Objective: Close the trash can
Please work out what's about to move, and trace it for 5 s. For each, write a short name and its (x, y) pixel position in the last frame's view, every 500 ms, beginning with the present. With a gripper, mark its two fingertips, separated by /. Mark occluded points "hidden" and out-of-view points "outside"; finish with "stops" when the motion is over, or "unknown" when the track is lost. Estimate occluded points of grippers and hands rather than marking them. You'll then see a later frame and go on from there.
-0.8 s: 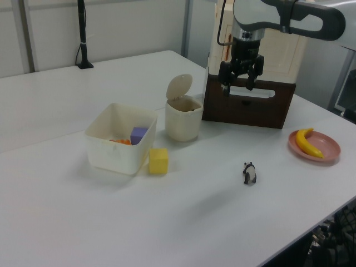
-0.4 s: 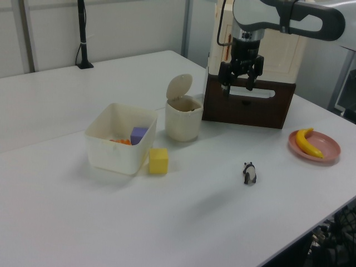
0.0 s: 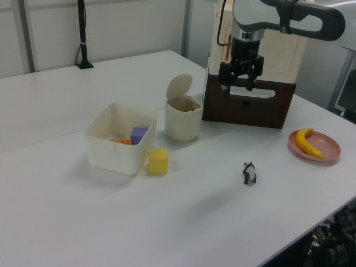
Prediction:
cream trash can lid: (179, 87) (179, 87) (179, 87) (179, 87) (179, 87) (179, 87) (179, 86) (181, 90) (183, 99) (184, 103) (184, 103)
gripper: (249, 91)/(227, 96) (241, 96)/(233, 98) (237, 97)/(237, 97) (223, 88)/(222, 88) (201, 76)/(201, 76) (191, 64)/(190, 64) (184, 69)/(184, 69) (186, 79)/(186, 79) (189, 96)/(189, 96) (186, 104)/(186, 104) (198, 98)/(198, 98)

